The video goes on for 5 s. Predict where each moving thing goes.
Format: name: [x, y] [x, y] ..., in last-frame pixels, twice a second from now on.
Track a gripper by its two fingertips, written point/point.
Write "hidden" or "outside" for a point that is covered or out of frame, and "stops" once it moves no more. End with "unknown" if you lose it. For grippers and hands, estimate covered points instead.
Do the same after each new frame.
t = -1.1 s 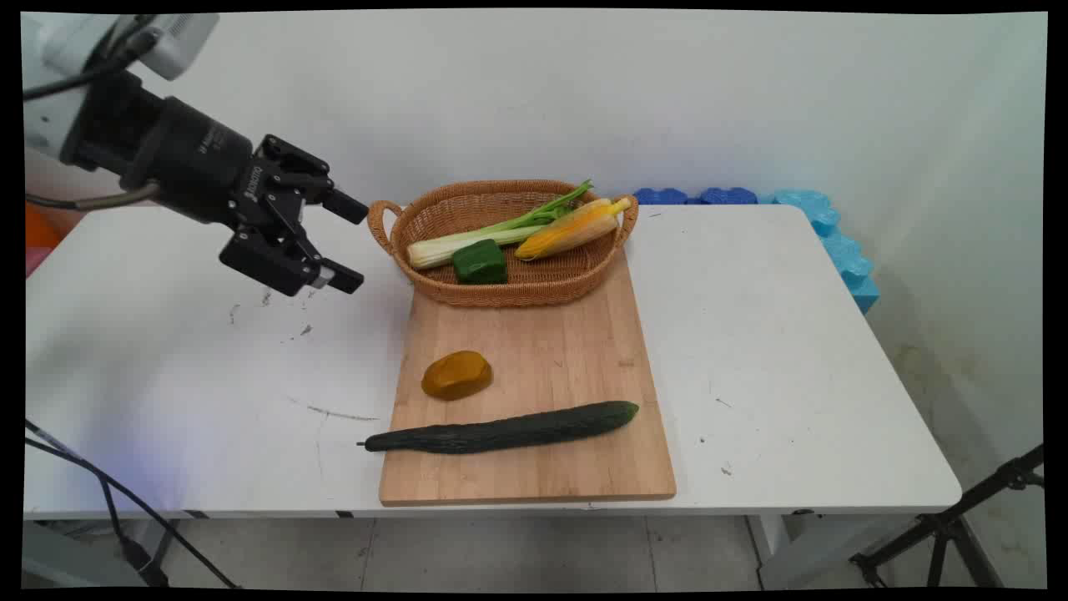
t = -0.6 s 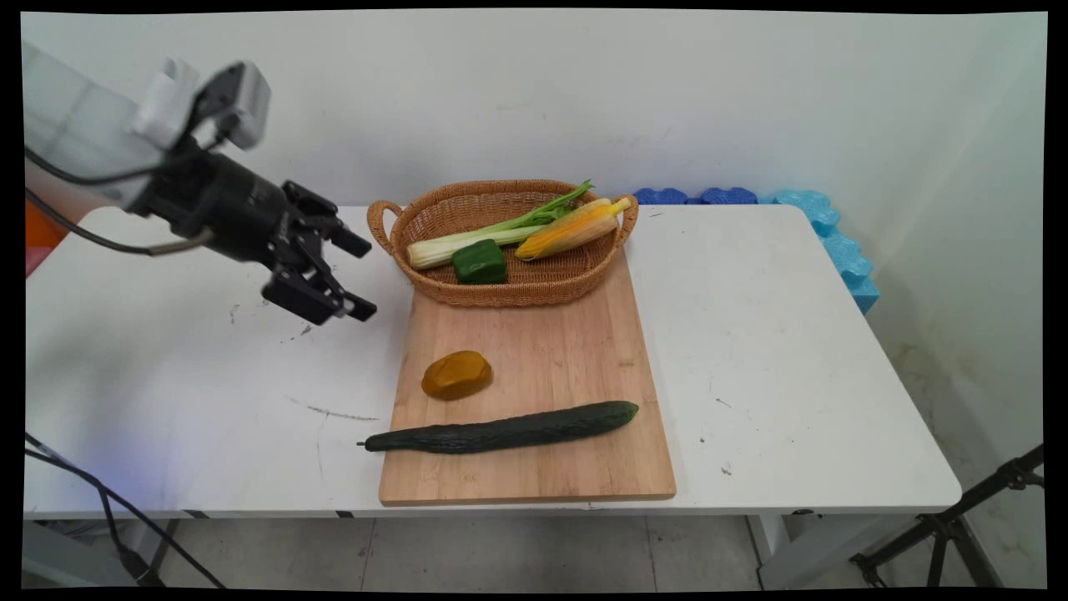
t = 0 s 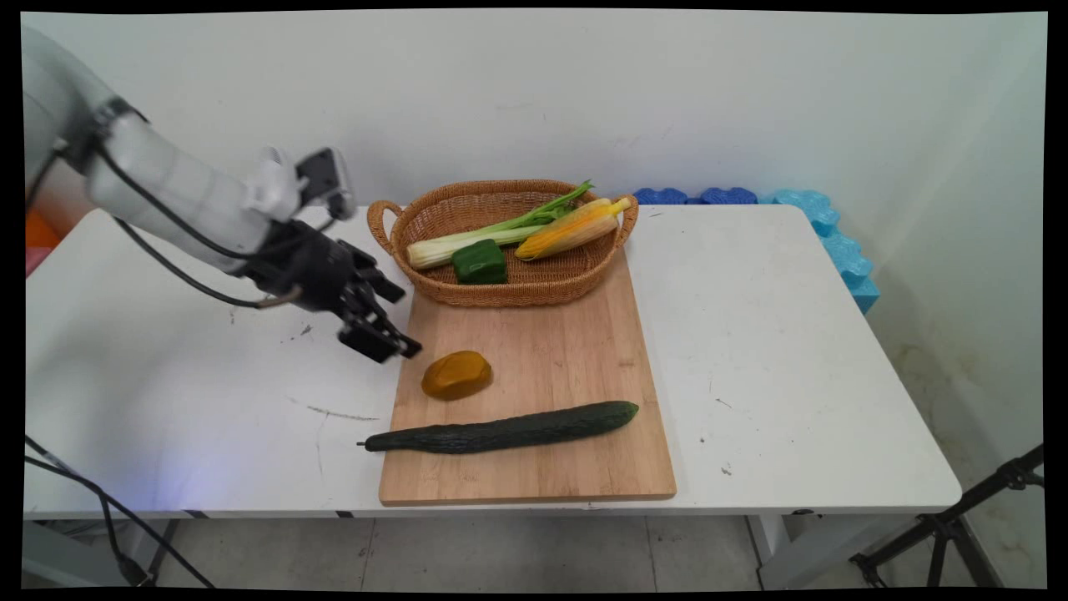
yellow-brown potato: [457, 374] [457, 374] [457, 374] [460, 344] [463, 315] [465, 280] [453, 192] [440, 162] [433, 170] [434, 189] [440, 201]
black two-finger gripper: [402, 297]/[417, 351] [430, 324]/[446, 374] [457, 351]/[474, 397] [458, 322]/[475, 365] [460, 294]/[476, 334] [460, 260]/[477, 296] [455, 178]/[469, 204] [446, 152]/[457, 172] [439, 163]/[449, 179] [441, 183]/[449, 198] [448, 192]/[457, 208]

